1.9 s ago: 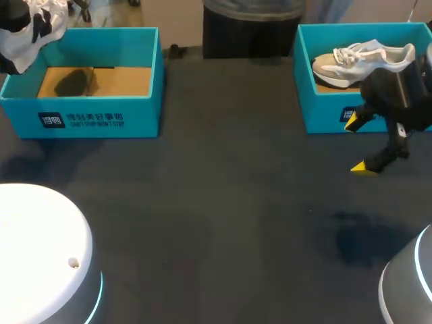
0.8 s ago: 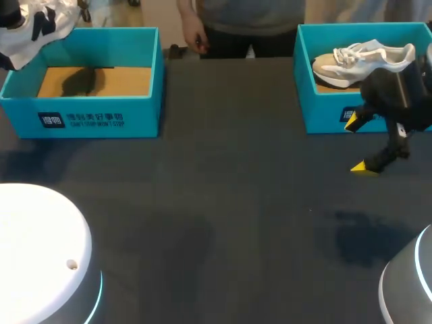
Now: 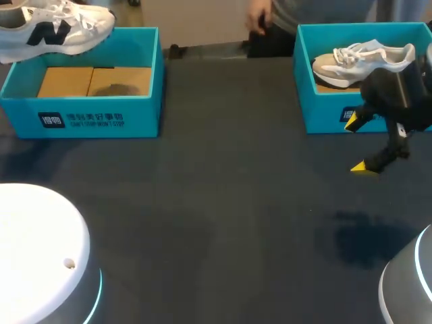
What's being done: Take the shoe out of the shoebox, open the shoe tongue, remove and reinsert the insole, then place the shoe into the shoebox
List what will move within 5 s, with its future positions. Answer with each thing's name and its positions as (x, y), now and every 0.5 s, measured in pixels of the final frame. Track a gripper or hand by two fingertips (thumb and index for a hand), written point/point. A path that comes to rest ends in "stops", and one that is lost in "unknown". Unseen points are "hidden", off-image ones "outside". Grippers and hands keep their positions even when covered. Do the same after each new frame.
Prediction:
white sneaker with black logo: (49, 30) (54, 35) (56, 37) (57, 36) (57, 36) (57, 36) (63, 42) (69, 47) (80, 54) (86, 70) (90, 82)
hand on the left: (268, 26)/(263, 34) (252, 22)/(248, 31) (243, 20)/(240, 29) outside outside (90, 9)/(84, 14) (85, 12)/(80, 18) (123, 11)/(117, 16) (213, 4)/(205, 6) (200, 8)/(190, 7) outside
robot's left gripper: outside outside outside outside outside outside (4, 46)/outside (13, 52)/(4, 52) (27, 60)/(18, 61) (34, 75)/(26, 76) (40, 88)/(32, 88)

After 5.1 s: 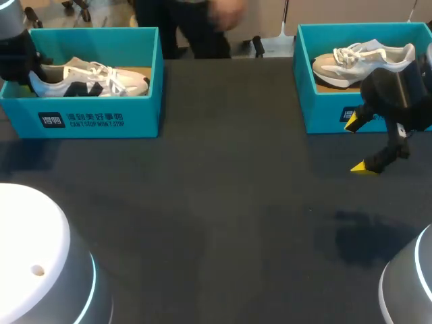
white sneaker with black logo: (90, 84) (92, 92) (93, 95) stops
hand on the right: (213, 20)/(220, 30) outside outside outside outside outside outside (86, 25)/(95, 32) (91, 27)/(100, 33) outside outside
robot's left gripper: (42, 90)/(34, 90) (46, 102)/(38, 102) (49, 107)/(41, 107) (53, 104)/(36, 104) (52, 88)/(22, 89) (37, 71)/(6, 74) (25, 48)/outside (15, 34)/outside stops
robot's right gripper: (356, 172)/(349, 134) (356, 172)/(349, 134) (356, 172)/(349, 134) (356, 172)/(349, 134) (356, 172)/(349, 134) (356, 172)/(349, 134) (356, 171)/(351, 133) (363, 134)/(377, 106) (366, 103)/(397, 88) (363, 93)/(398, 81) (364, 55)/(404, 57)

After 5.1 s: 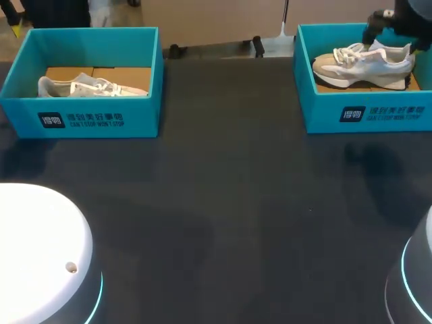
hand on the left: outside outside (9, 68)/(3, 78) (37, 47)/(32, 56) (78, 18)/(73, 26) (89, 14)/(83, 21) (92, 19)/(86, 27) (93, 21)/(86, 28) (97, 24)/(90, 31) stops
hand on the right: outside outside outside outside (208, 50)/(216, 57) (204, 60)/(201, 71) (202, 56)/(200, 80) (202, 57)/(201, 80) (203, 51)/(205, 67) (205, 43)/(210, 48) (204, 43)/(209, 48)
robot's right gripper: (368, 47)/(408, 51) (366, 39)/(407, 44) (375, 37)/(414, 43) (388, 30)/(424, 34) (399, 36)/outside (399, 46)/(431, 49) (396, 45)/(429, 48) (396, 50)/(424, 51) (402, 57)/(418, 58) (402, 66)/(418, 66) (401, 70)/(418, 69)

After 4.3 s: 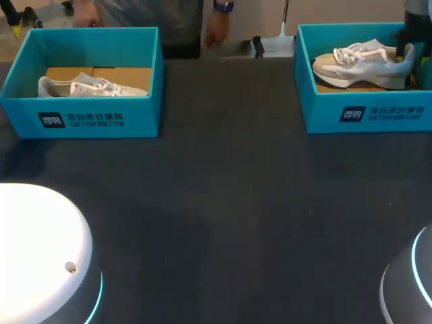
white and beige sneaker: (365, 65) (365, 65) (365, 64) (367, 57) (371, 45) (370, 28) (368, 11) (359, 12) (344, 25) (323, 41) (305, 53)
hand on the left: (100, 25)/(92, 32) (100, 25)/(92, 32) (100, 25)/(92, 32) (101, 25)/(93, 31) (101, 24)/(93, 31) (80, 15)/(76, 22) (41, 19)/(35, 27) outside outside outside outside
hand on the right: (205, 43)/(210, 48) (204, 43)/(209, 48) (204, 44)/(209, 48) (202, 43)/(208, 48) (201, 43)/(207, 48) (163, 46)/(170, 54) outside outside outside outside outside
robot's right gripper: (403, 63)/(419, 63) (401, 69)/(419, 68) (407, 71)/(414, 70) (413, 62)/(419, 62) (420, 48)/(425, 47) (424, 28)/(430, 28) (427, 5)/outside (419, 8)/(426, 7) (406, 20)/(414, 19) (390, 41)/(398, 40) (371, 57)/(379, 56)

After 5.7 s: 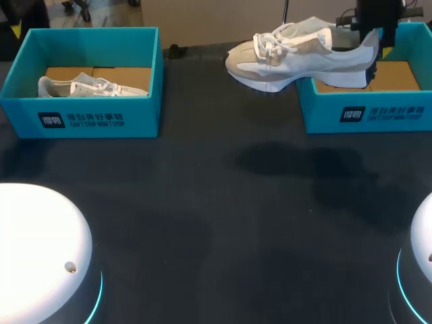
white and beige sneaker: (302, 56) (269, 85) (251, 110) (233, 135) (230, 154) (231, 172) (232, 189) (231, 200) stops
hand on the left: outside (134, 19)/(126, 26) (186, 18)/(178, 24) (238, 17)/(231, 23) outside outside outside outside outside outside outside
robot's right gripper: (372, 57)/(380, 56) (342, 83)/(350, 82) (314, 124)/(322, 123) (307, 136)/(315, 135) (303, 135)/(311, 135) (293, 166)/(300, 166) (295, 189)/(302, 189) (290, 194)/(296, 193) (277, 191)/(300, 187) (265, 178)/(300, 162) (272, 180)/(302, 156)

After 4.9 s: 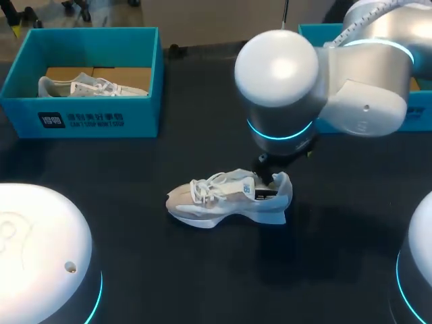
hand on the left: outside outside (251, 9)/(261, 16) (198, 9)/(201, 15) (131, 9)/(126, 15) outside (5, 70)/(1, 83) (40, 30)/(29, 37) (211, 11)/(198, 16) (249, 71)/(242, 79) (252, 74)/(244, 80)
hand on the right: outside outside outside outside (211, 62)/(218, 69) (188, 31)/(195, 37) (162, 15)/(170, 21) (193, 20)/(200, 28) (265, 6)/(269, 13) outside (410, 2)/(416, 5)
robot's right gripper: (273, 180)/(303, 156) (262, 181)/(288, 152) (267, 188)/(278, 152) (287, 191)/(279, 156) (291, 185)/(283, 152) (299, 191)/(295, 159) (302, 193)/(298, 161) (303, 193)/(298, 161) (302, 201)/(297, 169) (302, 207)/(298, 176) (300, 207)/(296, 176)

